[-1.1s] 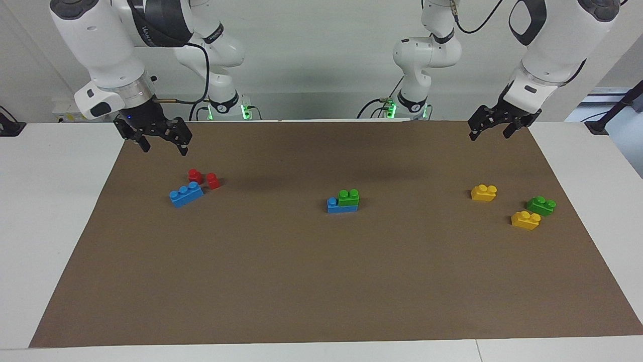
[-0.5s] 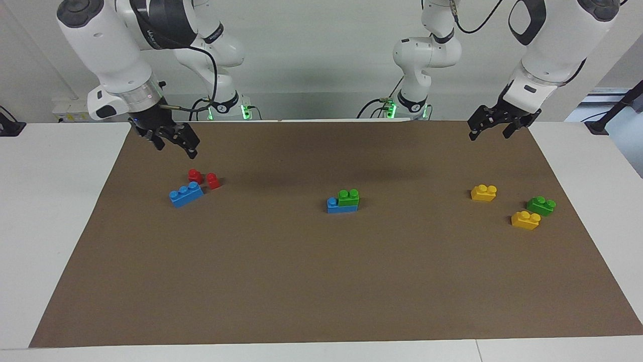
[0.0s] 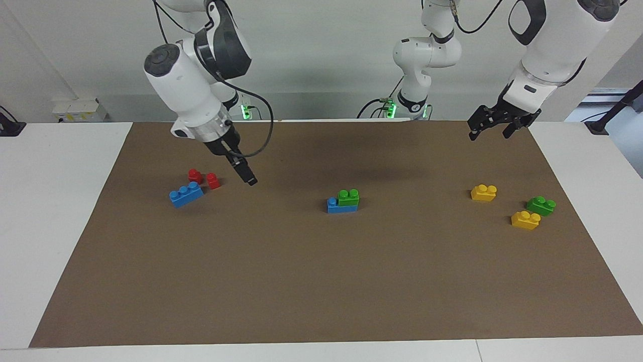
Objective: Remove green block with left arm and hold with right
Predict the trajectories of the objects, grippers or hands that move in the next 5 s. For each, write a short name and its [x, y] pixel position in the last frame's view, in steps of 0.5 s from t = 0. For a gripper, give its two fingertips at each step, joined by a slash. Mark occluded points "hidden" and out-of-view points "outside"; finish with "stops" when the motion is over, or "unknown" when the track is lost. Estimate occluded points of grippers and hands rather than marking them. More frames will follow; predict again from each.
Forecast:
green block: [349, 197] [349, 197] [349, 197] [349, 197] [349, 197] [347, 194] [346, 196] [346, 194] [354, 183] [392, 177] [433, 189]
long blue block: [342, 206] [342, 206] [342, 206] [342, 206] [342, 206] [342, 203] [343, 204] [343, 205] [331, 209] [258, 221] [220, 222]
robot's left gripper: [474, 138]/[504, 135] [437, 153]/[456, 139] [391, 158]/[396, 138] [363, 175]/[359, 154] [360, 191]/[350, 171] [359, 199]/[349, 180] [354, 206]/[345, 188] [351, 204]/[348, 196] [358, 191]/[355, 184] [399, 185]/[396, 176] [461, 195]/[460, 186]
robot's right gripper: [260, 167]/[267, 190] [300, 184]/[300, 209] [321, 191]/[324, 214] [327, 195]/[330, 216] [331, 199]/[334, 213] [332, 203]/[333, 211] [333, 203]/[334, 211] [332, 204]/[333, 212] [328, 207]/[329, 215] [238, 226]/[240, 234] [192, 222]/[193, 230]

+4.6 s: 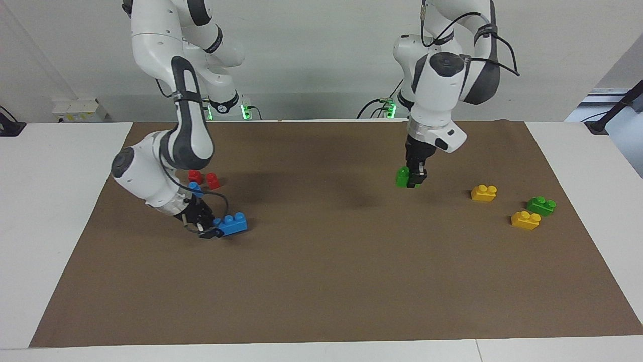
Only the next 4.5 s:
green block: [406, 177] [444, 193] [472, 213] [476, 232] [479, 233] stops
long blue block: [231, 224] [216, 221] [205, 219] stops
robot's left gripper: [416, 187]/[414, 179] [472, 200]/[472, 191] [478, 228]/[478, 219] [483, 241]/[482, 232] [484, 247]/[487, 226] [494, 221]/[508, 204] [486, 152]/[515, 144] [476, 136]/[507, 132] stops
robot's right gripper: [214, 227]/[216, 235] [193, 222]/[194, 230] [195, 216]/[201, 232] [179, 209]/[200, 222] [152, 179]/[184, 182] [142, 140]/[177, 143] [145, 143]/[179, 146] [140, 146]/[175, 147] stops

